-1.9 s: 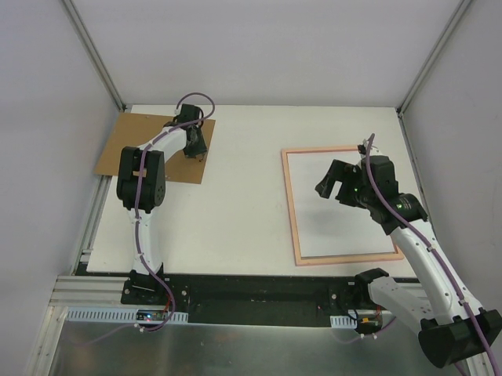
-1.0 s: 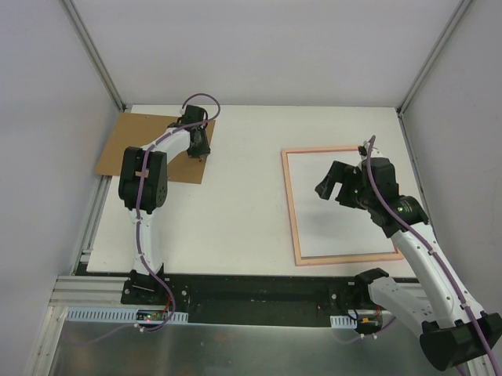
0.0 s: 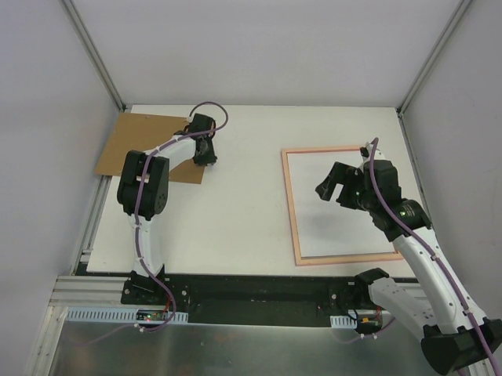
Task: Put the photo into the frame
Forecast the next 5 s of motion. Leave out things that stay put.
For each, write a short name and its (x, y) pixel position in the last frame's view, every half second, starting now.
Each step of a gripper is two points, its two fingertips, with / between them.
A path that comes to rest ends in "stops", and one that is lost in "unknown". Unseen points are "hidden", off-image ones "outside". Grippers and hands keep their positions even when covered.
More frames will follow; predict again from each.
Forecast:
brown backing board: (158, 147) (158, 147) (158, 147) (158, 147) (158, 147) (158, 147) (158, 147) (158, 148) (161, 151) (172, 160) (185, 170)
robot's left gripper: (207, 165)/(212, 164) (207, 169)/(212, 167) (203, 156)/(207, 152) (201, 158)/(206, 154) (201, 159)/(205, 155) (201, 160)/(204, 157) (201, 159)/(204, 157) (202, 160)/(203, 159) (204, 167)/(205, 166) (214, 182)/(215, 181) (227, 195)/(228, 194)
robot's right gripper: (318, 189)/(343, 195) (318, 188)/(344, 195) (319, 189)/(344, 195) (317, 190)/(342, 196) (315, 189)/(340, 195) (313, 188)/(338, 193) (313, 188)/(337, 194) (312, 188)/(337, 193) (310, 188)/(333, 194) (305, 193)/(328, 199) (286, 190)/(308, 196)

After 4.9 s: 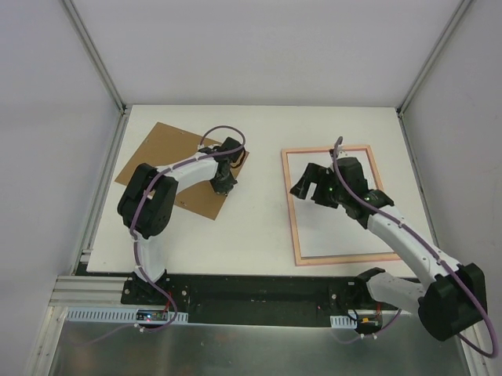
brown backing board: (184, 168) (191, 175) (195, 176) (199, 179) (198, 173) (225, 166) (237, 157) (245, 151) (254, 146) (257, 161) (258, 164)
robot's left gripper: (225, 193)/(226, 192) (231, 200)/(232, 200) (235, 200)/(236, 200) (241, 202)/(242, 201) (221, 204)/(233, 199) (189, 214)/(201, 196) (210, 205)/(214, 186) (217, 178)/(217, 171) (219, 153)/(219, 152) (225, 160)/(225, 159) (227, 165)/(227, 165)
robot's right gripper: (292, 191)/(313, 197) (268, 188)/(287, 196) (251, 181)/(269, 191) (242, 171)/(255, 180) (242, 161)/(242, 161) (266, 155)/(266, 155) (281, 149)/(281, 149) (294, 157)/(294, 157) (305, 161)/(305, 162) (298, 194)/(312, 202) (296, 220)/(315, 221)

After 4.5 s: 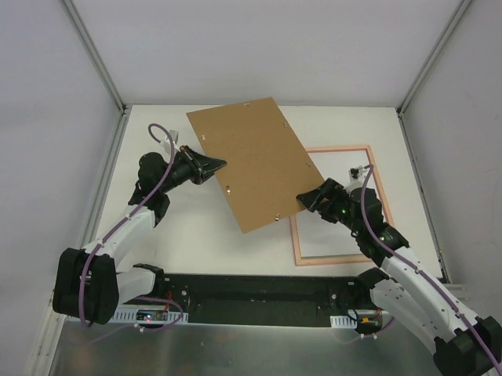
brown backing board: (257, 161) (258, 164) (258, 167) (259, 168) (258, 167) (259, 168) (248, 148) (232, 131) (217, 118) (211, 116) (194, 111)
pink wooden picture frame: (337, 204) (337, 204) (337, 204) (337, 204) (337, 204) (337, 204) (337, 204) (337, 204) (337, 204) (328, 207) (292, 193)
robot's left gripper: (225, 161)/(226, 161) (227, 165)/(227, 165) (227, 165)/(228, 165) (229, 166)/(229, 166) (228, 164)/(228, 163) (228, 163)/(228, 162) (221, 148)/(222, 147) (198, 127)/(198, 126) (189, 121)/(189, 120) (183, 120)/(184, 119) (169, 117)/(169, 117)
robot's right gripper: (298, 196)/(313, 204) (296, 221)/(316, 222) (290, 233)/(302, 230) (279, 234)/(287, 232) (271, 229)/(279, 228) (266, 229)/(279, 226) (293, 222)/(308, 221) (296, 226)/(309, 225) (287, 225)/(296, 223) (282, 226)/(286, 225) (250, 216)/(253, 215)

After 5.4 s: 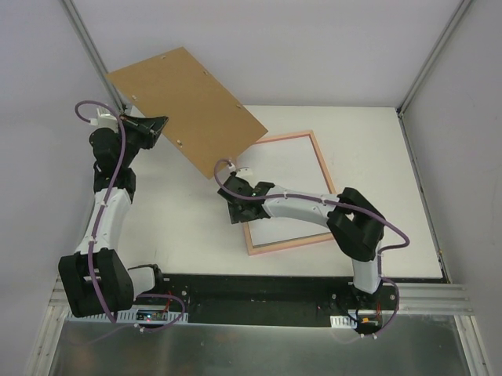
brown backing board: (191, 109) (213, 118) (257, 151) (267, 161) (276, 172) (285, 181) (284, 184) (284, 185) (285, 187) (284, 189) (281, 190)
robot's left gripper: (166, 117)/(166, 116) (182, 120)/(182, 119) (223, 143)/(223, 142) (241, 162)/(242, 161) (250, 168)/(250, 168) (256, 172)/(256, 171) (255, 175)/(256, 175) (256, 176)/(256, 176) (257, 176)/(258, 175) (256, 183)/(260, 176) (247, 183)/(258, 175)
robot's right gripper: (238, 217)/(252, 214) (297, 205)/(311, 206) (349, 185)/(358, 191) (347, 192)/(350, 194) (342, 197)/(344, 198) (338, 198)/(340, 199) stops

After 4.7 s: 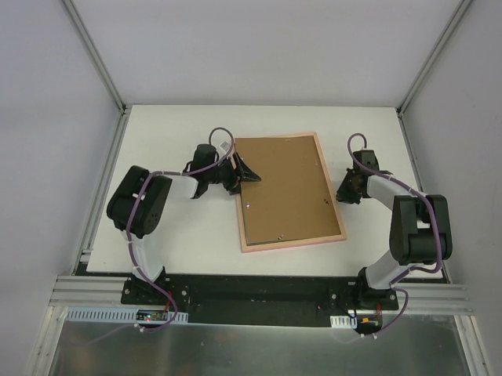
brown backing board: (284, 190) (278, 190) (272, 190) (268, 190) stops
pink wooden picture frame: (284, 191) (278, 191) (272, 191) (268, 191) stops
robot's left gripper: (253, 187)/(261, 178) (240, 186)/(253, 178) (227, 191)/(238, 188) (220, 193)/(227, 192) (220, 193)/(224, 192) stops
robot's right gripper: (337, 198)/(339, 199) (337, 198)/(339, 199) (326, 200)/(330, 201) (320, 202)/(334, 207) (306, 208)/(324, 210) (311, 205)/(317, 205) (308, 202)/(326, 205) (301, 176)/(317, 179) (300, 169)/(313, 172) (305, 167)/(312, 168) (300, 165)/(314, 168)

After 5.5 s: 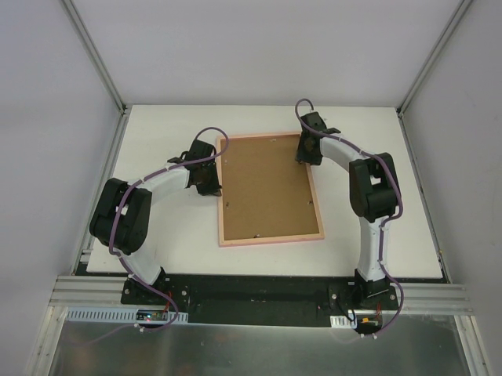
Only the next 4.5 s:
pink wooden picture frame: (267, 189) (267, 190) (265, 192) (264, 195) stops
robot's left gripper: (220, 194)/(221, 194) (220, 195)/(221, 195) (217, 213)/(225, 213) (209, 209)/(222, 209) (213, 206)/(220, 206) (213, 205)/(218, 205) (212, 204)/(216, 204) (201, 200)/(215, 196) (193, 228)/(207, 218) (201, 251)/(216, 239)
robot's right gripper: (301, 162)/(310, 164) (307, 163)/(309, 163) (309, 174)/(311, 174) (310, 176)/(312, 176) stops

